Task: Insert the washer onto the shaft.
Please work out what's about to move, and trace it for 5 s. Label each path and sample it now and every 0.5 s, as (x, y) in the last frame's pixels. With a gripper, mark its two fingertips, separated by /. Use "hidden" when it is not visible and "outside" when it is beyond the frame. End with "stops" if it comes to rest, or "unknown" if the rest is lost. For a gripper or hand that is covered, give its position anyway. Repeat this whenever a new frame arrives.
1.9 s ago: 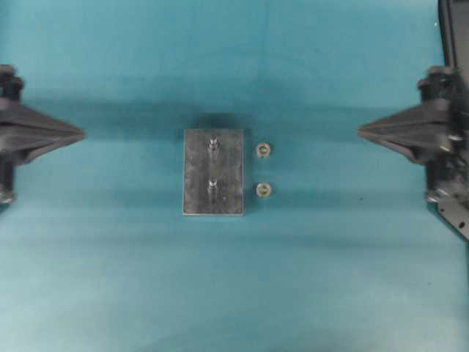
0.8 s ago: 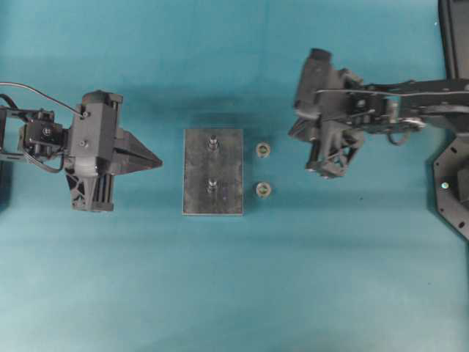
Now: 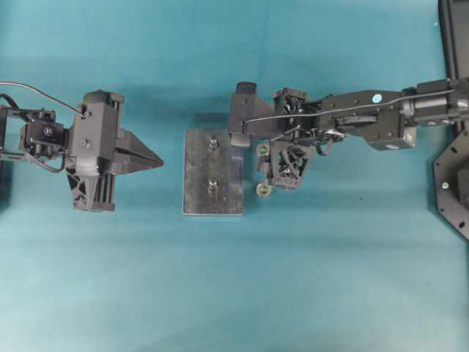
metal washer: (263, 150) (263, 150) (263, 150) (260, 146) (236, 136) (217, 134) (212, 137) (213, 137) (213, 139) (213, 144) (213, 144)
right gripper: (265, 133)/(260, 167) (265, 142)/(261, 158) (264, 138)/(262, 162) (261, 138)/(258, 153) (237, 129)/(234, 144) (219, 126)/(216, 142) (213, 130)/(211, 145) (214, 130)/(212, 145) (215, 130)/(213, 147) (223, 131)/(219, 157) (261, 144)/(256, 178)

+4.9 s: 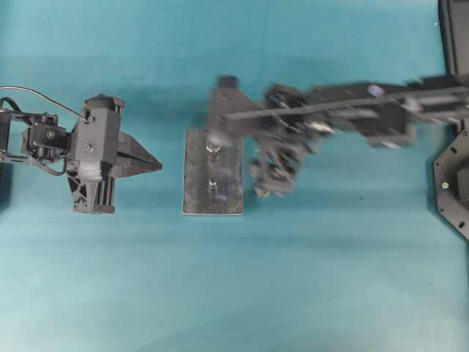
metal washer: (263, 189) (263, 189) (263, 189) (249, 184) (236, 178) (226, 179) (216, 181) (213, 182) (213, 183) (213, 185) hidden
right gripper: (260, 139)/(254, 172) (266, 170)/(266, 208) (262, 181)/(262, 198) (249, 176)/(249, 192) (237, 171)/(236, 186) (227, 172)/(226, 188) (218, 173)/(216, 189) (214, 174)/(212, 190) (214, 175)/(212, 191) (211, 173)/(208, 200) (210, 168)/(206, 198)

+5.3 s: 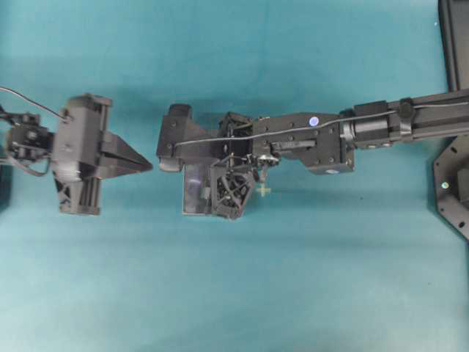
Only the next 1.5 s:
left gripper: (152, 166)/(152, 169) (141, 167)/(141, 170) (130, 164)/(130, 168) (116, 162)/(116, 165)
right gripper: (211, 166)/(206, 194) (238, 157)/(233, 194) (257, 153)/(255, 185) (291, 157)/(291, 166)

